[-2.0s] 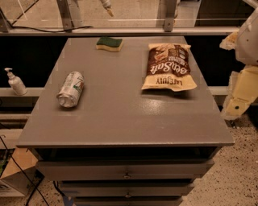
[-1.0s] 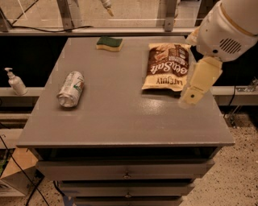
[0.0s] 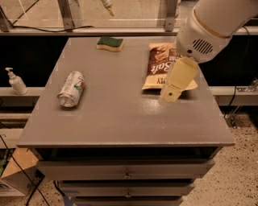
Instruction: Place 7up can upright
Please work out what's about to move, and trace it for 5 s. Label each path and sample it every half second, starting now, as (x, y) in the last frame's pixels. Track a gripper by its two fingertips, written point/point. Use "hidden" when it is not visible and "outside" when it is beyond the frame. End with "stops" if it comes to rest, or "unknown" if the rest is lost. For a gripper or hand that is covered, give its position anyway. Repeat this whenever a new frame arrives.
robot gripper with yellow fingers: (164, 103)/(173, 43) (131, 102)/(145, 46) (111, 101)/(129, 47) (108, 98)/(128, 47) (88, 93)/(112, 49) (76, 91)/(102, 49) (64, 88)/(92, 49) (57, 87)/(85, 53) (49, 86)/(80, 59) (44, 87)/(78, 68) (46, 89)/(84, 78)

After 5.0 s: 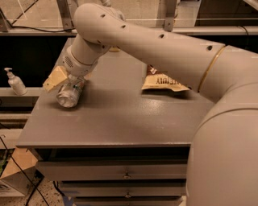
silver 7up can: (71, 89) (68, 92) (67, 93) (68, 86) (69, 79) (69, 78) (70, 76) (72, 75) (73, 72) (73, 69) (74, 67)
robot gripper with yellow fingers: (46, 89)/(84, 78) (50, 88)/(77, 80) (51, 84)/(73, 78) (50, 75)/(71, 69) (50, 67)/(69, 60) (49, 66)/(68, 58) (48, 64)/(67, 56) (54, 59)/(68, 51) (53, 58)/(66, 47) (54, 57)/(64, 45) (56, 56)/(64, 44)

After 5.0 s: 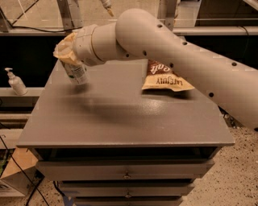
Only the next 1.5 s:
silver 7up can: (74, 67) (74, 68) (74, 70) (74, 73)
robot gripper with yellow fingers: (56, 56)/(64, 44) (57, 56)/(64, 45) (59, 58)/(65, 48) (57, 68)/(64, 48)

